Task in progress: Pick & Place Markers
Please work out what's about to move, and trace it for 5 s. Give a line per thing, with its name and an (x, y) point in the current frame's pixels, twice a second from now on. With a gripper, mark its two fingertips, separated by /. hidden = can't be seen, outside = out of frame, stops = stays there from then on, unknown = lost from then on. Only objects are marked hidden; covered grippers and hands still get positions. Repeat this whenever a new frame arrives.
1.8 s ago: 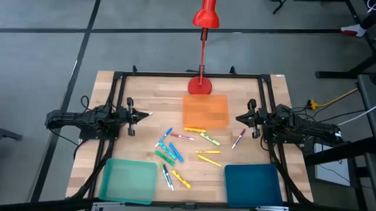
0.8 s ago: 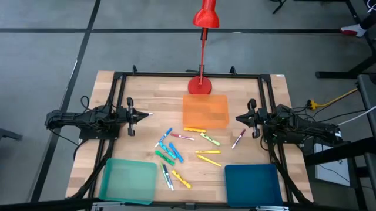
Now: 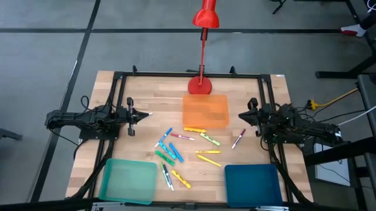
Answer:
robot's right gripper: (239, 117)/(239, 116) (251, 111)/(250, 109) (259, 104)/(258, 102) (255, 99)/(255, 98) (251, 93)/(250, 91) (233, 93)/(233, 92) (224, 101)/(223, 100) (231, 113)/(231, 112) (242, 122)/(242, 120) (243, 128)/(242, 127) (246, 136)/(245, 135)

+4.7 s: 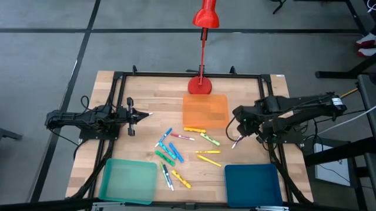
robot's right gripper: (243, 132)/(242, 131) (246, 137)/(245, 136) (246, 138)/(245, 137) stops

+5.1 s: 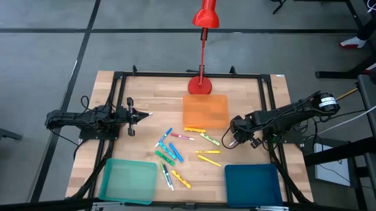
white marker with dark red cap: (239, 138) (238, 138) (237, 139) (235, 139) (230, 140) (227, 140) (223, 137) (219, 133) (213, 125) (210, 121) (212, 118)
robot's right gripper: (243, 138)/(242, 137) (242, 138)/(241, 137) (240, 138)/(240, 137) (239, 139)/(238, 138) (233, 139)/(232, 138) (228, 141)/(228, 140) (221, 139)/(220, 138) (218, 138)/(217, 137) (212, 127)/(211, 126) (213, 122)/(213, 121) (214, 120)/(214, 119)

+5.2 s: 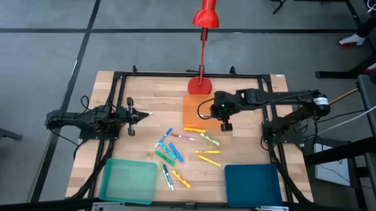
white marker with dark red cap: (213, 116) (209, 110) (205, 105) (201, 103) (201, 105) (200, 103) stops
robot's right gripper: (213, 116)/(213, 115) (211, 107)/(211, 106) (208, 106)/(208, 105) (205, 103)/(205, 102) (205, 104)/(205, 101) (205, 105)/(205, 101) (202, 114)/(202, 110) (203, 128)/(203, 123) (204, 138)/(203, 133) (205, 142)/(204, 137) (205, 142)/(204, 137)

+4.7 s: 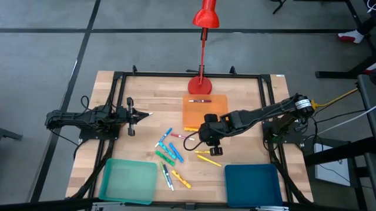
robot's right gripper: (205, 142)/(204, 137) (205, 142)/(204, 137) (206, 147)/(206, 143) (207, 151)/(206, 146) (208, 153)/(207, 147) (210, 155)/(209, 146) (211, 156)/(210, 148) (210, 156)/(209, 148) (210, 155)/(209, 149) (209, 153)/(209, 152) (210, 153)/(210, 152)

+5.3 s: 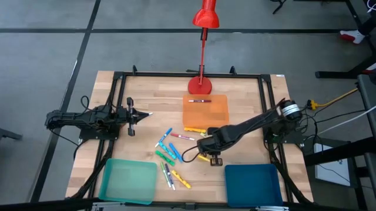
robot's right gripper: (210, 152)/(210, 151) (218, 151)/(218, 150) (234, 163)/(234, 161) (244, 172)/(244, 171) (245, 174)/(245, 173) (249, 176)/(249, 175) (249, 179)/(249, 172) (249, 179)/(248, 172) (238, 173)/(237, 165) (226, 160)/(226, 153) (212, 155)/(214, 149)

